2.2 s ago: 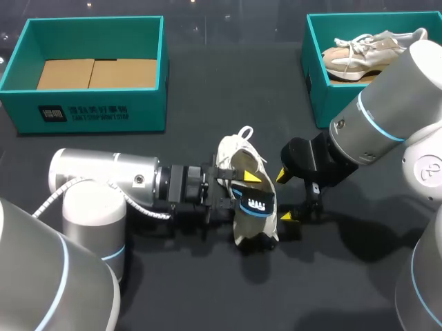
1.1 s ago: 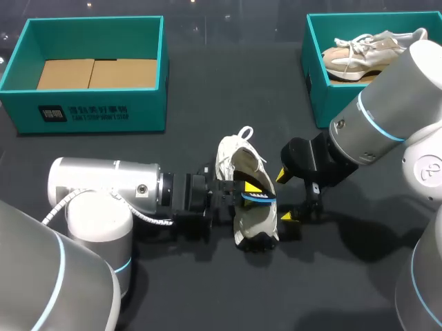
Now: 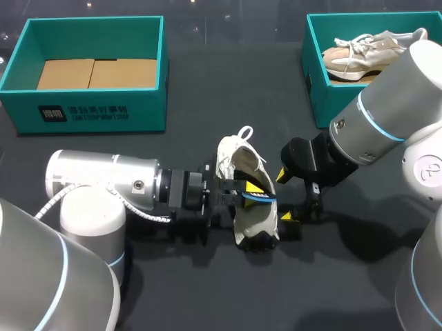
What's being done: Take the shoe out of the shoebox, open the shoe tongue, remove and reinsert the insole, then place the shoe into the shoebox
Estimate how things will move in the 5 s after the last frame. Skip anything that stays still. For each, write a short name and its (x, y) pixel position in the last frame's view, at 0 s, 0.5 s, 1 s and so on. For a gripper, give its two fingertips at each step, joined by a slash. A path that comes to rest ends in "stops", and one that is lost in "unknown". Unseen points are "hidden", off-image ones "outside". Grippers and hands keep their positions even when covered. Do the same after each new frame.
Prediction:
robot's left gripper: (262, 195)/(262, 198) (259, 194)/(259, 196) (264, 187)/(262, 201) (263, 197)/(262, 200) (264, 194)/(264, 197) (263, 189)/(262, 200) (260, 194)/(260, 196) (266, 190)/(264, 204) (263, 197)/(263, 199) (266, 189)/(262, 200) (259, 192)/(253, 205)
robot's right gripper: (284, 221)/(280, 187) (284, 221)/(280, 187) (284, 221)/(280, 187) (284, 221)/(280, 187) (284, 221)/(280, 187) (284, 221)/(280, 187) (284, 221)/(280, 187) (284, 221)/(280, 187) (284, 221)/(280, 187) (284, 221)/(280, 187) (302, 214)/(300, 181)

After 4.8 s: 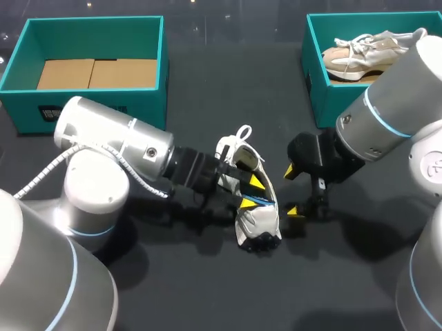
robot's left gripper: (262, 191)/(258, 204) (251, 190)/(243, 203) (239, 174)/(229, 186) (222, 165)/(217, 170) (207, 163)/(207, 163) (218, 172)/(218, 172) (229, 181)/(229, 181) (253, 199)/(252, 199) (259, 211)/(259, 211) (265, 201)/(265, 201) (263, 221)/(263, 221)
robot's right gripper: (290, 217)/(287, 183) (324, 213)/(321, 180) (347, 208)/(345, 174) stops

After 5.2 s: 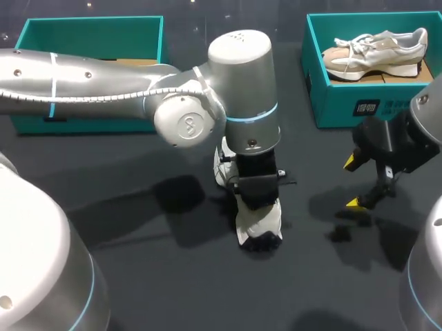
robot's left gripper: (266, 220)/(266, 220) (272, 211)/(272, 211) (270, 221)/(270, 221) (265, 215)/(265, 215) (264, 223)/(264, 223) (267, 213)/(267, 213) (267, 222)/(267, 222) (266, 202)/(266, 202) (260, 196)/(260, 196) (264, 186)/(239, 195) (272, 180)/(236, 191)

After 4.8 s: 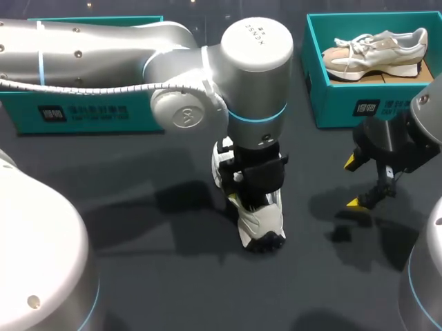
robot's left gripper: (270, 184)/(235, 197) (268, 170)/(232, 181) (262, 151)/(226, 162) (253, 142)/(238, 147) (255, 165)/(243, 168) (260, 175)/(247, 179) (260, 190)/(248, 194) (267, 167)/(240, 180) (265, 162)/(227, 182) (263, 161)/(237, 191) (258, 170)/(250, 207)

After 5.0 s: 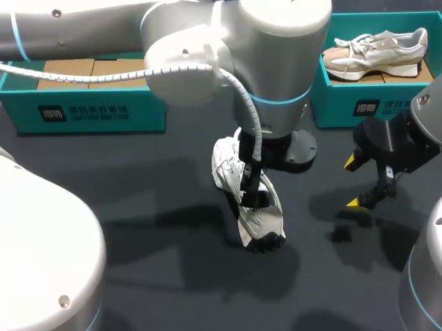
white sneaker: (250, 193) (250, 193) (250, 193) (250, 193) (250, 193) (250, 192) (251, 188) (253, 183) (245, 157) (229, 107) (227, 87)
robot's left gripper: (258, 170)/(250, 207) (256, 166)/(263, 201) (255, 189)/(272, 222) (258, 205)/(273, 240) (263, 214)/(277, 249) (265, 216)/(279, 248) (267, 226)/(274, 243) (269, 234)/(273, 242) (262, 215)/(264, 220) (237, 162)/(238, 168) (234, 144)/(235, 149)

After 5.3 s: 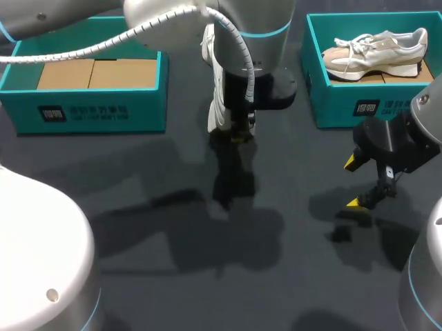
white sneaker: (229, 80) (208, 42) (178, 18) (155, 10) (132, 6) (112, 3) (74, 3) (57, 5) (52, 7) (55, 10) (66, 15)
robot's left gripper: (236, 135)/(237, 141) (223, 92)/(224, 98) (174, 48)/(174, 53) (167, 45)/(167, 49) (116, 23)/(115, 27) (109, 19)/(108, 23) (56, 21)/(54, 24) (29, 28)/(25, 31) (18, 31)/(13, 34) (5, 31)/outside (3, 25)/outside

